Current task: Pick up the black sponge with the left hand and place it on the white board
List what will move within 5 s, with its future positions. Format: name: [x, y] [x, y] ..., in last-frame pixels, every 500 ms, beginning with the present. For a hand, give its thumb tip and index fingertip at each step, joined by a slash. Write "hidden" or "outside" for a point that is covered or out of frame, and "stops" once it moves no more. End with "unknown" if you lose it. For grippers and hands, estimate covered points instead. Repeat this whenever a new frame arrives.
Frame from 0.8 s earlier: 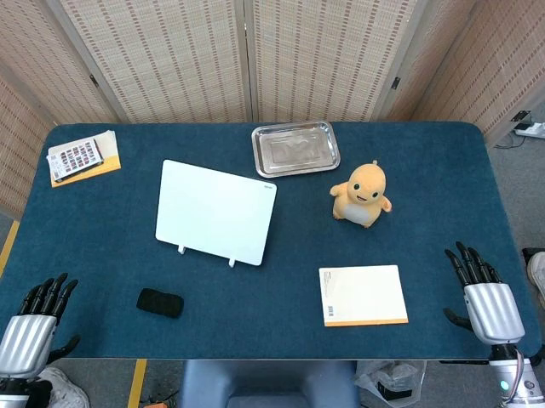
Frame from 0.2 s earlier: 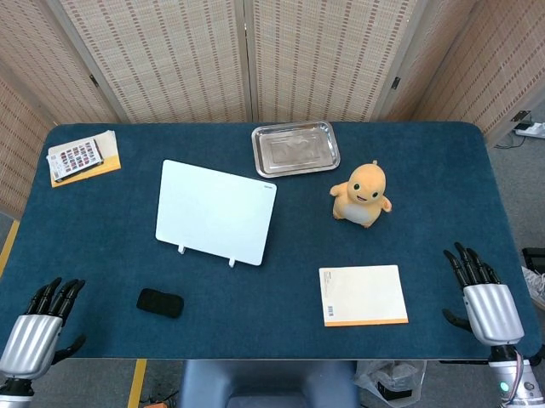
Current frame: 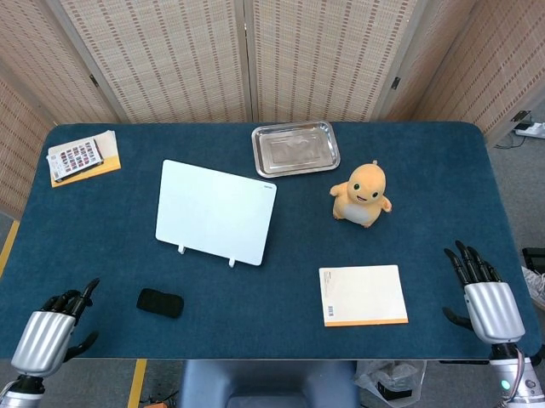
black sponge: [160, 303] [160, 303] [160, 303] [160, 303] [159, 304] [154, 293] [171, 265] [198, 236] [211, 221] [214, 216] [219, 218]
left hand: [97, 332]/[98, 279] [136, 330]/[146, 283] [158, 327]/[171, 287] [161, 324]/[172, 288] [161, 319]/[168, 290] [159, 305]/[162, 280] [176, 277]/[177, 254] [203, 249]/[202, 226] [217, 234]/[216, 210] [219, 228]/[219, 204] [224, 230]/[224, 206]
right hand: [443, 308]/[445, 249] [446, 308]/[449, 248] [447, 308]/[451, 248] [447, 308]/[450, 248] [446, 308]/[449, 249] [445, 308]/[447, 250] [447, 307]/[450, 248] [451, 305]/[458, 245] [459, 301]/[471, 240] [464, 298]/[478, 237] [465, 298]/[480, 237]

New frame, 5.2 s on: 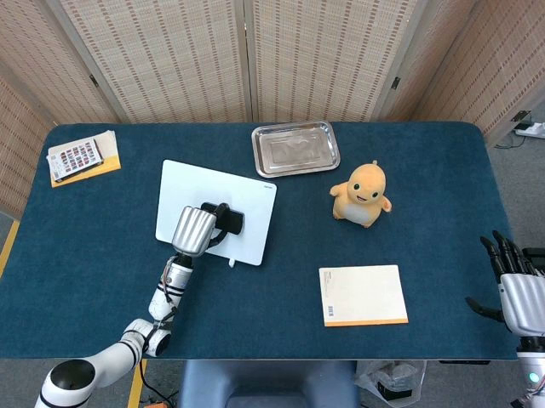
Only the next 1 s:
left hand: [226, 230]/[227, 207] [226, 235]/[232, 201] [183, 261]/[188, 218]

